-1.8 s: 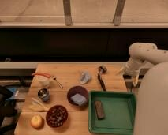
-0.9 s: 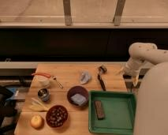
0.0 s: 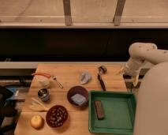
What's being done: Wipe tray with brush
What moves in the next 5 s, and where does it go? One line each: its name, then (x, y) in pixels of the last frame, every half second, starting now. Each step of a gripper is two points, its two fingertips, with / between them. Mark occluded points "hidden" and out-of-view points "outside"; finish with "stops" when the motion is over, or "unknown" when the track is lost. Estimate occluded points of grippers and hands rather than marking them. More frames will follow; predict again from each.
robot's right gripper: (119, 76)/(136, 85) (119, 76)/(136, 85) (111, 71)/(128, 79) (106, 71)/(122, 77) (105, 71)/(122, 76) (98, 71)/(114, 74) (97, 71)/(112, 74) (99, 69)/(113, 74) (99, 70)/(113, 74) (99, 71)/(112, 77) (96, 74)/(110, 79)

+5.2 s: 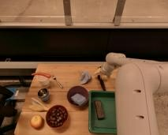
black-handled dish brush: (102, 77) (102, 77) (102, 77) (103, 76) (105, 73) (107, 73) (109, 77) (113, 82) (113, 84) (113, 88) (114, 95)
robot's right gripper: (96, 75)/(109, 79) (99, 77)/(104, 78) (101, 78)/(102, 78) (102, 76)/(103, 76) (104, 72)/(105, 73) (107, 70)/(108, 70) (108, 76)/(109, 76) (112, 82)/(113, 82) (112, 82)/(113, 82) (112, 84)/(113, 84) (113, 93)/(115, 93)

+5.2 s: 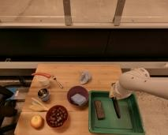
black-handled dish brush: (115, 99) (122, 103) (128, 106) (123, 102) (117, 103) (121, 101) (124, 100) (117, 102) (122, 110) (126, 109) (121, 105)
robot's right gripper: (115, 96)/(116, 96) (121, 102)/(123, 103) (129, 104)/(130, 105) (123, 97)/(124, 97) (117, 100)/(119, 100) (125, 105)/(126, 106) (125, 97)/(126, 97) (113, 99)/(115, 99) (121, 107)/(123, 107) (131, 107)/(132, 108) (120, 100)/(122, 101)

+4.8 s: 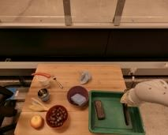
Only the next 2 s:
black-handled dish brush: (126, 106) (114, 105) (120, 110) (125, 109) (129, 107)
green plastic tray: (115, 112) (115, 112) (115, 112) (118, 112) (119, 112)
brown rectangular block: (100, 110) (100, 110) (100, 110) (102, 109) (104, 109)
robot's right gripper: (127, 103)/(128, 103) (115, 101)/(116, 101) (121, 107)/(122, 107) (134, 108)/(136, 109) (127, 103)/(129, 104)

